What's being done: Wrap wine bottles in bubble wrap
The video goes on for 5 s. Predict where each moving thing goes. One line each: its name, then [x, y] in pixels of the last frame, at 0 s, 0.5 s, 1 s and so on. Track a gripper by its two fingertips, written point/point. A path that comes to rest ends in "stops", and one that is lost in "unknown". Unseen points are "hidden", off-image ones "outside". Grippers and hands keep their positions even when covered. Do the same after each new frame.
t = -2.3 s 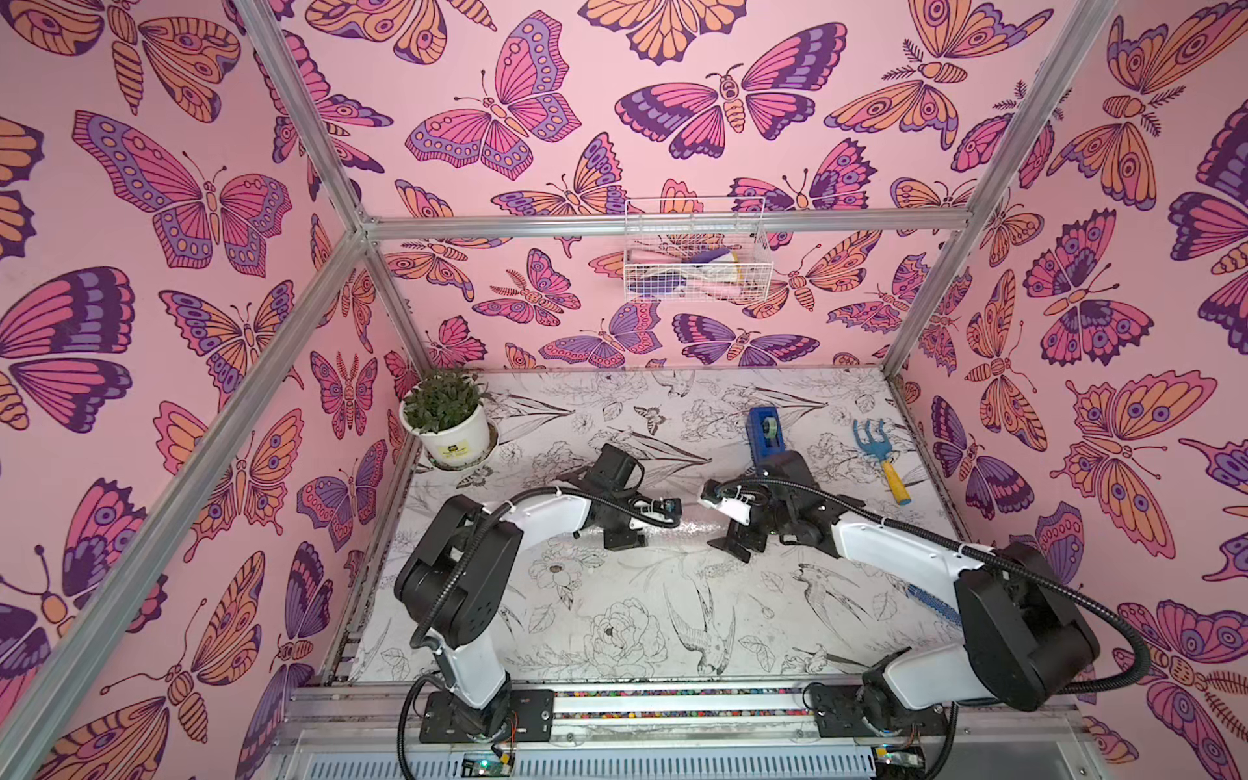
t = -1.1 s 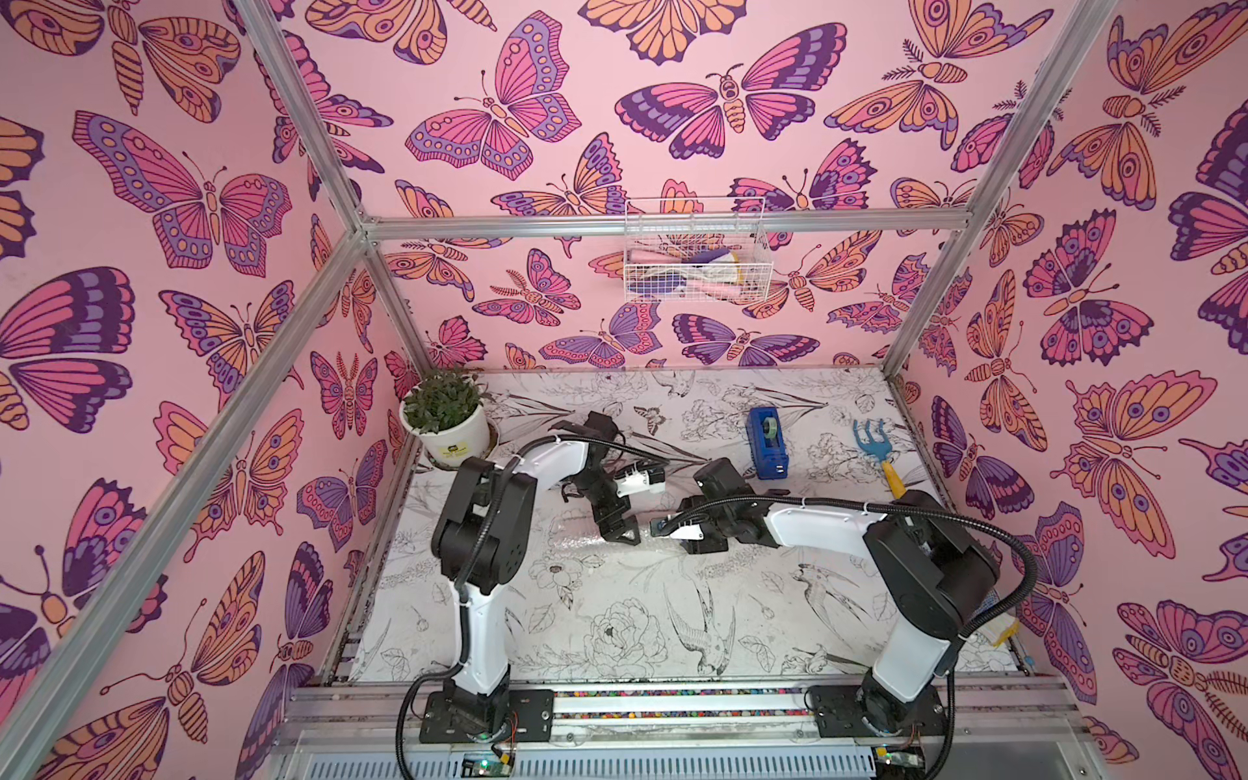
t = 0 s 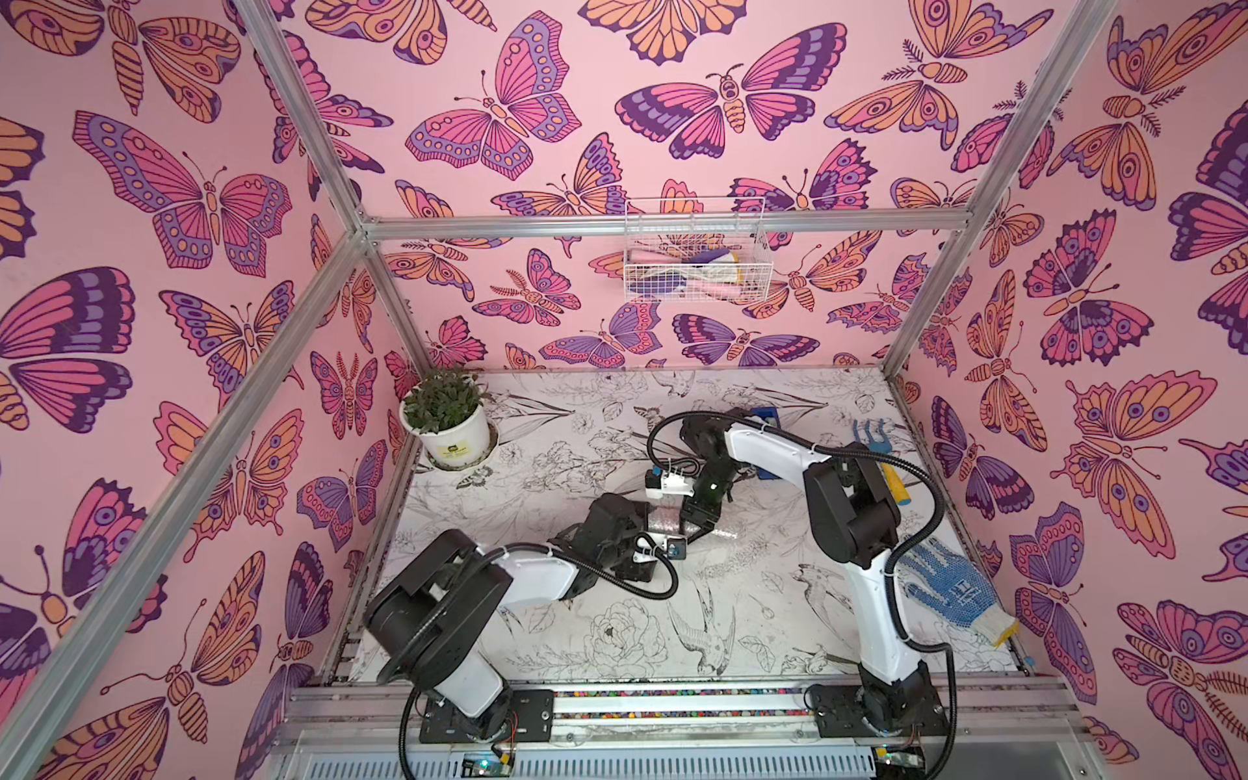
bubble-wrapped wine bottle: [655, 525] [655, 521] [649, 519] [643, 519] [640, 519] [640, 515] [634, 518] stops
robot's left gripper: [653, 506]/[654, 556] [657, 502]/[657, 529] [646, 505]/[647, 532] [646, 511]/[647, 535] [636, 519]/[638, 548] [633, 521]/[635, 544] [632, 520]/[642, 539] [636, 528]/[652, 535] stops
robot's right gripper: [682, 543]/[685, 527] [682, 538]/[690, 517] [705, 530]/[717, 486] [681, 538]/[684, 489] [671, 538]/[670, 497] [668, 550]/[670, 506] [695, 494]/[723, 456] [777, 454]/[815, 461] [771, 474]/[791, 497] [770, 454]/[781, 474] [769, 451]/[776, 469]

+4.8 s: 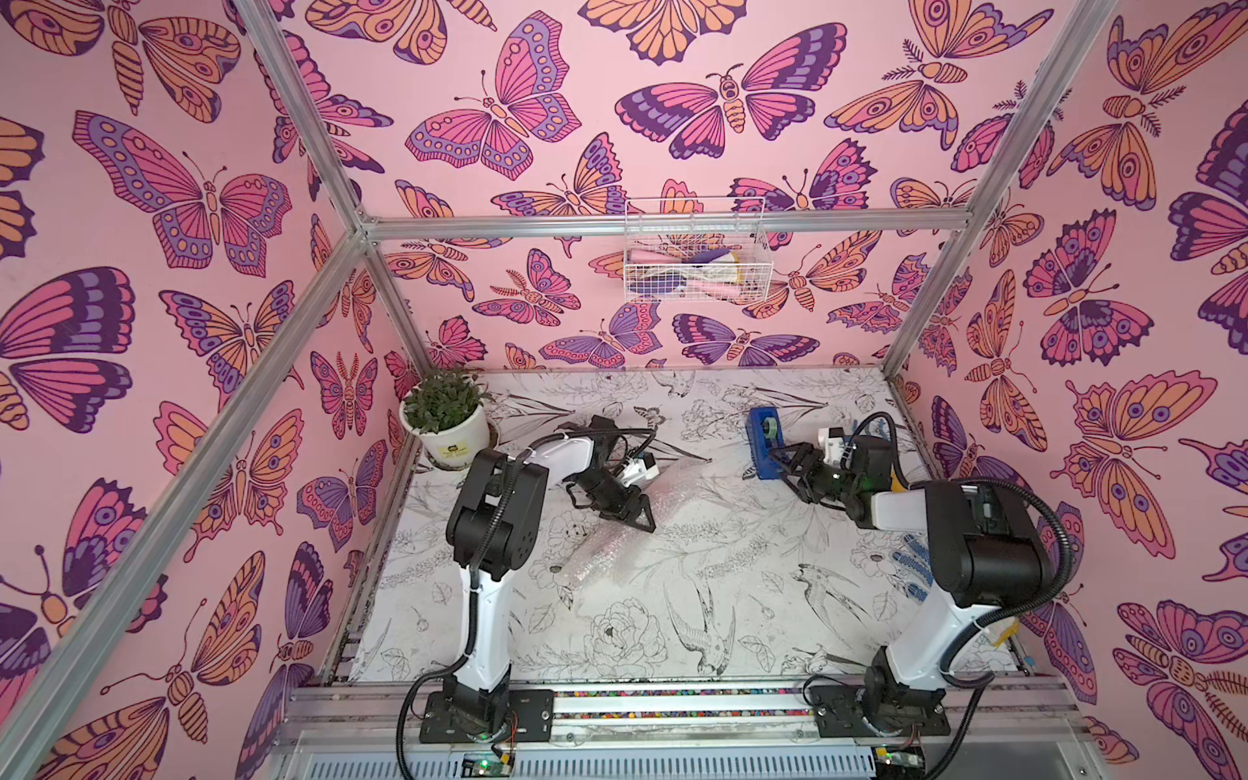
robot's right gripper: [769, 452]/[778, 472] [770, 449]/[774, 463] [773, 451]/[774, 458] [774, 455]/[774, 455] [774, 450]/[774, 451] [774, 445]/[774, 446] [776, 441]/[776, 442] [778, 472]/[778, 473] [782, 489]/[782, 489] [784, 493]/[785, 494] [796, 495]/[796, 495]

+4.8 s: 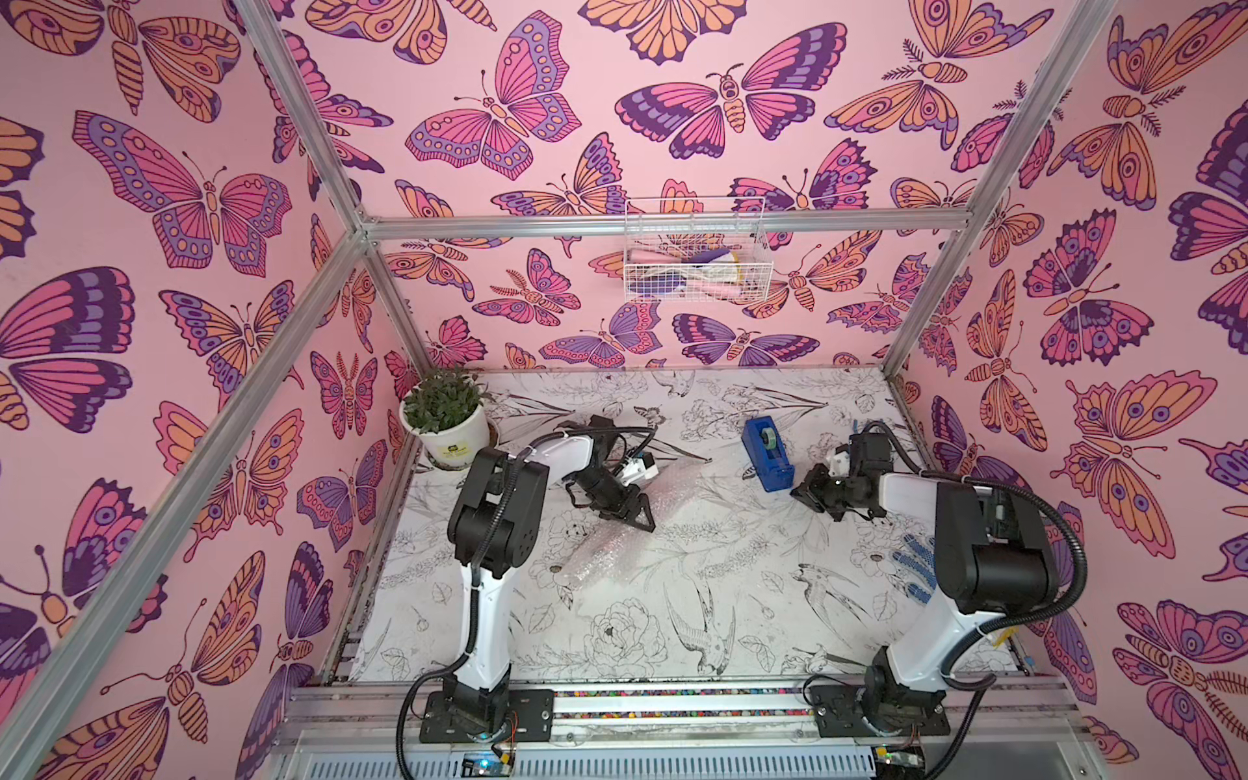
robot's right gripper: [792, 493]/[793, 494] [788, 493]/[789, 493] [709, 515]/[709, 515] [680, 504]/[681, 504] [670, 499]/[671, 499] [666, 499]/[666, 499] [677, 514]/[678, 514] [678, 520]/[678, 520] [675, 515]/[676, 515] [674, 511]/[678, 515] [688, 508]/[699, 518]

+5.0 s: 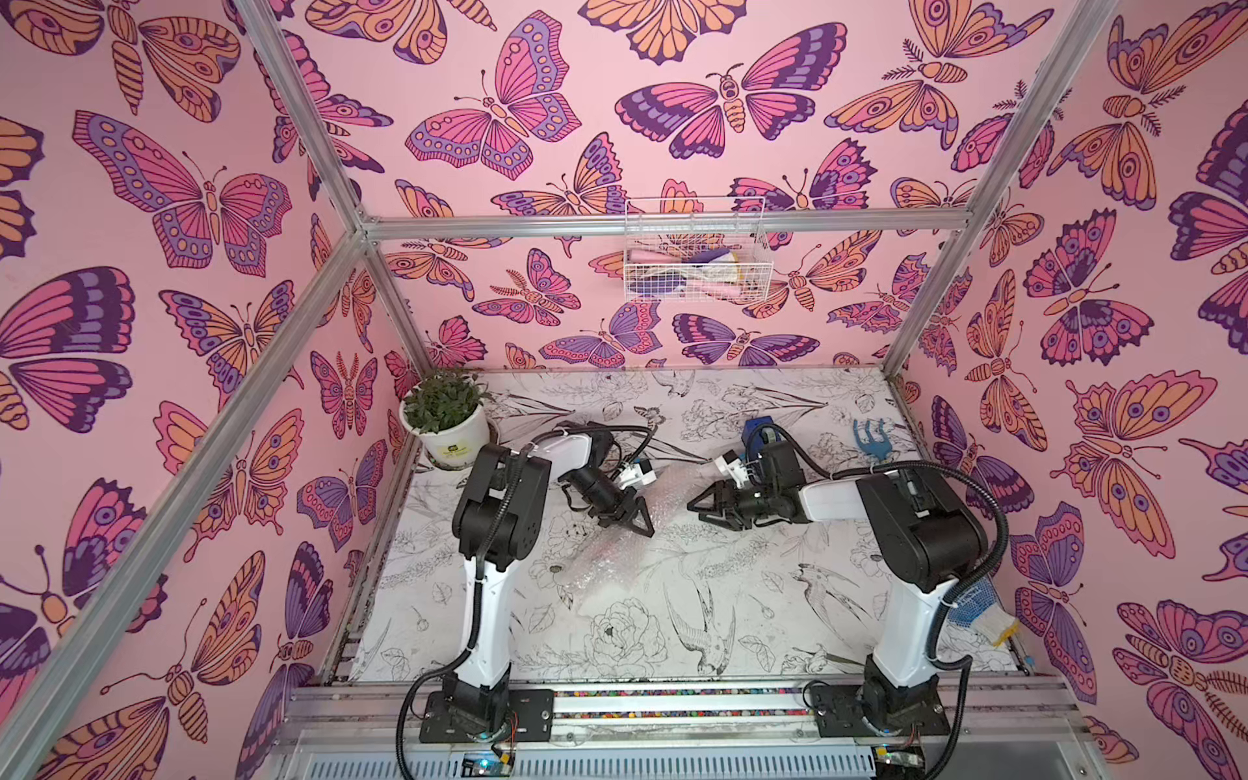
robot's right gripper: [688, 508]/[699, 518] [693, 533]/[693, 534] [674, 515]/[675, 516] [665, 511]/[666, 512] [665, 506]/[667, 509] [680, 517]/[680, 517] [663, 507]/[664, 507] [666, 511]/[666, 511] [657, 513]/[657, 513] [676, 521]/[676, 522] [674, 511]/[674, 511]

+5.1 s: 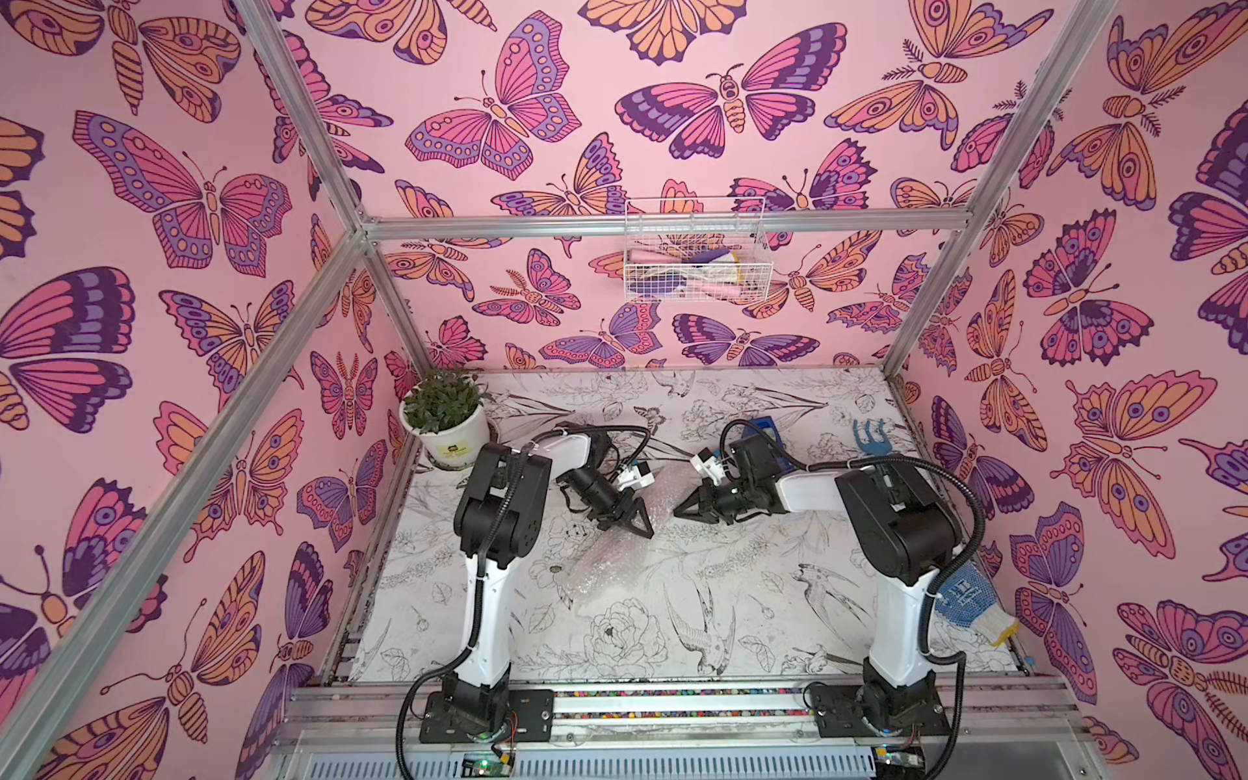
robot's left gripper: [635, 540]/[651, 539] [635, 541]/[651, 539] [634, 540]/[650, 539] [630, 540]/[653, 544] [625, 520]/[660, 531] [540, 452]/[588, 465] [469, 480]/[518, 473] [481, 481]/[529, 477] stops
robot's right gripper: [675, 513]/[676, 513] [668, 513]/[669, 513] [687, 523]/[691, 525] [711, 486]/[728, 487] [720, 482]/[749, 484] [799, 482]/[848, 488] [823, 478]/[874, 487] [813, 475]/[863, 480] stops

